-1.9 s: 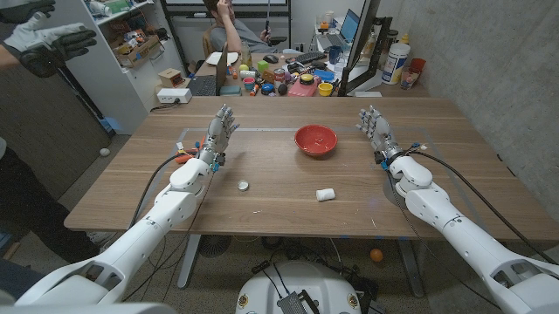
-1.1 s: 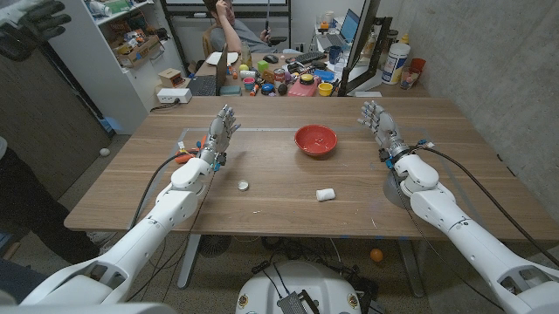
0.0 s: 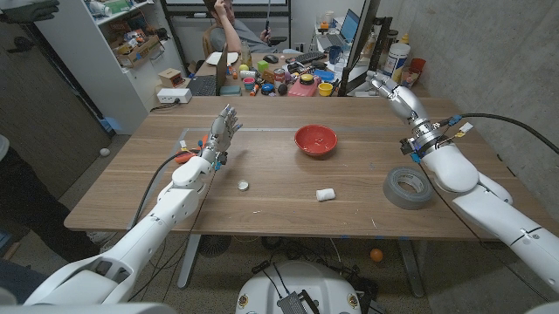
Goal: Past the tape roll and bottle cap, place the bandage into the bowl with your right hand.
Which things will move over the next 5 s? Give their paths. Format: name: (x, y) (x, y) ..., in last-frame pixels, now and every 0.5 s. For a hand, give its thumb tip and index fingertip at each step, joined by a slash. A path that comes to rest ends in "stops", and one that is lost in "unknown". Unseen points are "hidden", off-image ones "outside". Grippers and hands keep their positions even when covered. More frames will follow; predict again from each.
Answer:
right robot hand: (371, 85)/(368, 74) (367, 88)/(365, 71) (351, 102)/(353, 77) (338, 113)/(341, 83) (327, 123)/(331, 92) (322, 138)/(329, 105) (321, 152)/(327, 119) (321, 165)/(325, 131) (320, 174)/(320, 138) (321, 181)/(319, 146) (322, 192)/(320, 156)

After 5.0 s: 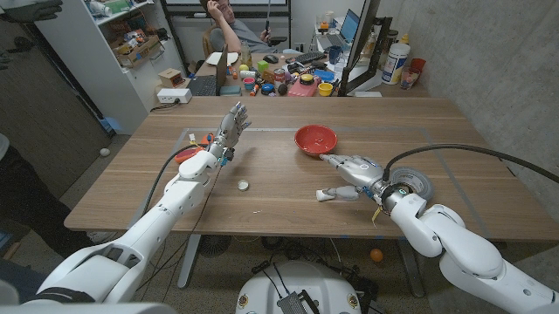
white bandage roll: (326, 194) (326, 194) (326, 194) (326, 194) (325, 194) (328, 195) (331, 194) (333, 182) (336, 168) (336, 154) (334, 142)
right robot hand: (322, 192)/(320, 156) (328, 198)/(321, 164) (328, 201)/(321, 168) (328, 202)/(319, 173) (326, 201)/(318, 182) (327, 200)/(321, 189) (330, 198)/(324, 188) (332, 186)/(328, 176) (336, 172)/(331, 162) (336, 158)/(331, 148) (334, 146)/(329, 136)

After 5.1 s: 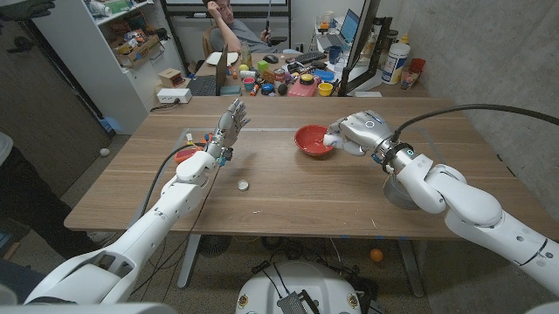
white bandage roll: (333, 140) (328, 131) (321, 123) (311, 119) (304, 114) (307, 115) (311, 116) (315, 122) (316, 131) (315, 137) (315, 140)
right robot hand: (333, 144)/(328, 134) (328, 135)/(323, 126) (321, 127)/(315, 117) (311, 122)/(307, 113) (304, 118)/(300, 108) (306, 118)/(303, 109) (310, 120)/(307, 111) (314, 126)/(311, 117) (316, 134)/(312, 126) (315, 140)/(311, 132) (314, 143)/(312, 136)

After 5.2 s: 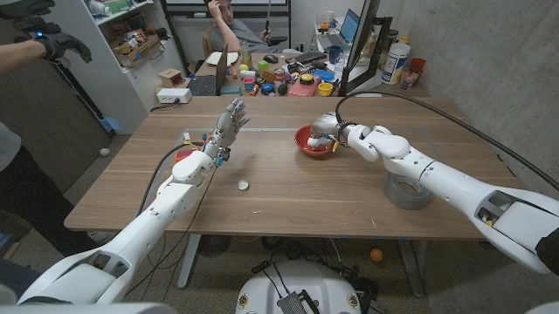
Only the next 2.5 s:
right robot hand: (314, 144)/(312, 137) (314, 146)/(308, 131) (313, 141)/(309, 124) (312, 132)/(308, 117) (309, 119)/(307, 103) (310, 107)/(310, 88)

